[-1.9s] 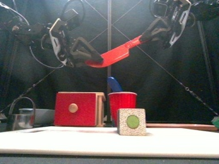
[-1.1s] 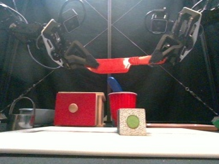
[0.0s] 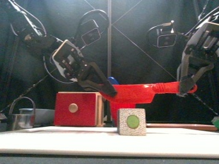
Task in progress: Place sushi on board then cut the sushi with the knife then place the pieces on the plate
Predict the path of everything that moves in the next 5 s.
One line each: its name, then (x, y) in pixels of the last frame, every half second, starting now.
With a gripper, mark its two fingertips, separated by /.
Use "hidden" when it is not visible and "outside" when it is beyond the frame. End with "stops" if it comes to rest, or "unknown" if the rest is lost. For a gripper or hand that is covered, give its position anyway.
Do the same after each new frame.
red plastic knife: (142, 92) (140, 98) (136, 98) (137, 98) (138, 102) (139, 108) (139, 108) (136, 98) (134, 88) (140, 95) (141, 100)
robot's left gripper: (105, 89)/(104, 87) (101, 94)/(101, 93) (99, 89)/(98, 88) (99, 92)/(98, 91) (99, 94)/(98, 93) (99, 100)/(98, 99) (98, 109)/(97, 109) (98, 108)/(97, 107) (98, 80)/(97, 78) (99, 91)/(98, 89) (99, 95)/(98, 94)
robot's right gripper: (183, 87)/(182, 88) (179, 93)/(178, 94) (176, 91)/(175, 91) (178, 93)/(177, 93) (179, 95)/(178, 96) (181, 103)/(180, 104) (176, 112)/(175, 112) (173, 110)/(172, 110) (174, 84)/(173, 85) (185, 92)/(184, 93) (184, 95)/(183, 95)

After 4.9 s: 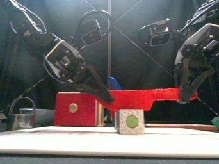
red plastic knife: (142, 99) (140, 103) (141, 118) (140, 104) (138, 96) (139, 92) (140, 92) (141, 97) (142, 107) (143, 116) (144, 102)
robot's left gripper: (99, 94)/(98, 93) (98, 100)/(97, 99) (96, 113)/(95, 112) (101, 85)/(100, 84) (97, 76)/(95, 74) (100, 81)/(98, 79) (100, 80)/(98, 78) (101, 82)/(99, 80) (98, 97)/(96, 95) (99, 101)/(96, 100) (107, 59)/(105, 55)
robot's right gripper: (184, 94)/(183, 95) (184, 99)/(183, 99) (189, 113)/(188, 113) (179, 94)/(178, 94) (182, 83)/(181, 83) (182, 87)/(181, 87) (181, 86)/(180, 86) (181, 88)/(180, 88) (184, 99)/(183, 99) (189, 108)/(187, 108) (181, 77)/(180, 77)

